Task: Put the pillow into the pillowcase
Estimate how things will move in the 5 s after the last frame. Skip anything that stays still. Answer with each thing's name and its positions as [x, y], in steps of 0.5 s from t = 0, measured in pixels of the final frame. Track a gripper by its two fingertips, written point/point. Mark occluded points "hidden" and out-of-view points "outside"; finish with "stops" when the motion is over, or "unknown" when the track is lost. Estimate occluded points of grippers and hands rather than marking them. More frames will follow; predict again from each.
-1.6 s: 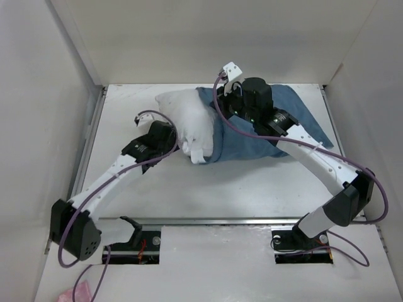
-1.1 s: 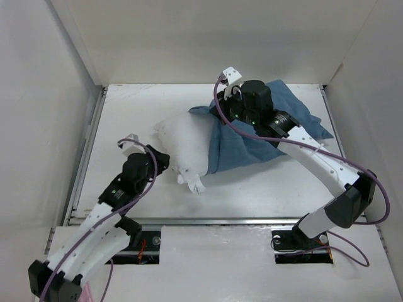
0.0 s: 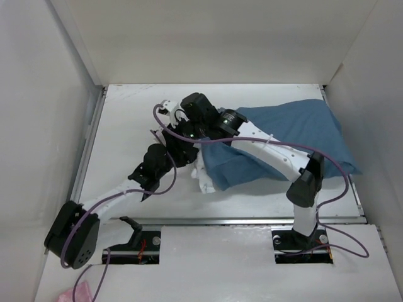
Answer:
white pillow: [266, 143] [268, 143] [269, 143] [268, 140] [256, 126] [254, 123] [246, 123] [224, 127] [218, 131] [223, 129] [236, 124]
blue pillowcase: [276, 142] [277, 141] [279, 140] [278, 137] [266, 123] [263, 120] [256, 119] [233, 118] [225, 120] [228, 115] [235, 106]
robot's left gripper: [191, 151]/[199, 150] [164, 153]/[180, 146] [201, 108]/[216, 107] [214, 137]/[215, 137] [222, 172]/[223, 172] [202, 151]/[218, 151] [204, 143]/[205, 143] [214, 177]/[215, 177] [187, 156]/[212, 155] [146, 160]/[149, 157] [212, 179]/[214, 179]
robot's right gripper: [166, 156]/[171, 148] [214, 130]/[238, 125] [267, 144]/[289, 153] [256, 139]/[278, 144] [244, 115]/[266, 116] [256, 116]/[279, 119] [254, 127]/[275, 132] [240, 115]/[260, 119] [259, 102]/[282, 106] [203, 159]/[221, 151] [232, 147]/[254, 145]

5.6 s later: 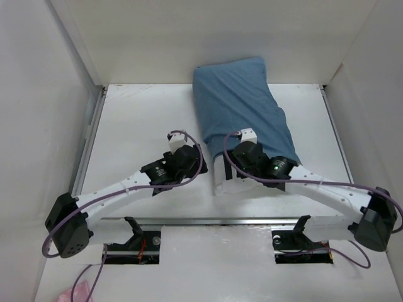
white pillow: [241, 126] [241, 124] [242, 122] [242, 116] [239, 116] [235, 118] [234, 120] [234, 120] [234, 120] [255, 120] [275, 121]
blue pillowcase: [242, 110] [242, 110] [242, 110] [242, 111] [238, 112] [234, 108] [233, 105] [233, 106] [232, 106] [256, 114] [278, 119]
robot's left gripper: [186, 167]/[204, 164] [198, 163]/[216, 164] [212, 156]/[213, 156] [210, 167]/[211, 168] [198, 169]/[198, 169] [193, 171]/[206, 172] [233, 171]/[246, 177] [233, 170]/[238, 171] [235, 167]/[238, 168] [239, 150]/[242, 150] [220, 159]/[235, 154]
robot's right gripper: [226, 169]/[248, 164] [241, 163]/[241, 163] [243, 161]/[243, 161] [249, 136]/[249, 136] [230, 133]/[232, 134] [217, 139]/[238, 139] [251, 145]/[274, 149] [251, 147]/[274, 149] [257, 145]/[257, 145] [256, 156]/[256, 156] [260, 169]/[271, 167]

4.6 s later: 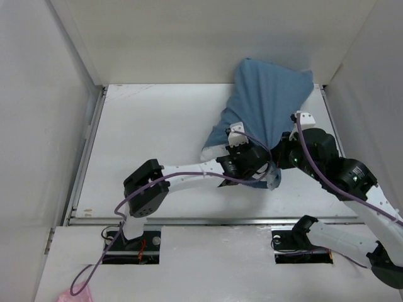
white pillow: [261, 120] [279, 122] [290, 123] [292, 122] [296, 118] [278, 114] [275, 116] [273, 117] [266, 125] [255, 121] [246, 121]
blue pillowcase: [263, 116] [283, 120] [295, 123] [296, 122] [299, 119] [274, 118] [273, 119] [272, 120] [265, 127] [252, 124] [242, 124]
robot's left gripper: [242, 145]/[244, 145] [204, 170]/[220, 162] [181, 178]/[197, 164] [175, 174]/[191, 160] [169, 173]/[187, 159] [196, 155]/[212, 148] [199, 143]/[213, 139] [211, 134]/[219, 132] [202, 135]/[203, 135] [183, 148]/[184, 148] [175, 156]/[176, 155]
robot's right gripper: [266, 154]/[266, 154] [253, 172]/[269, 169] [219, 165]/[235, 155] [227, 155]/[241, 141] [250, 136]/[250, 136] [244, 108]/[244, 108] [229, 116]/[229, 116] [229, 117]/[229, 117] [223, 141]/[223, 141] [223, 134]/[223, 134] [220, 131]/[223, 132]

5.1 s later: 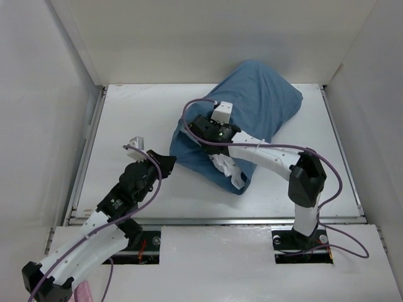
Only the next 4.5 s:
white pillow: [244, 121] [238, 124] [238, 125] [238, 125] [241, 128] [243, 137] [234, 142] [231, 144] [231, 137] [221, 137]
blue pillowcase: [241, 125] [235, 125] [234, 125] [235, 126] [241, 130] [242, 140] [231, 146] [227, 148] [230, 139] [218, 137]
robot's left gripper: [173, 156]/[174, 156] [177, 149]/[177, 148] [176, 146]/[177, 146] [180, 145]/[181, 145] [189, 150]/[189, 149] [165, 169]/[179, 159] [154, 185]/[155, 181] [168, 173]/[173, 168] [168, 136]/[169, 135] [126, 114]/[139, 99]
robot's right gripper: [214, 133]/[221, 134] [179, 156]/[198, 144] [196, 143]/[212, 131] [212, 141]/[212, 141] [172, 142]/[172, 142] [168, 159]/[168, 159] [164, 171]/[177, 156] [211, 114]/[233, 110] [225, 128]/[246, 127] [227, 118]/[247, 117]

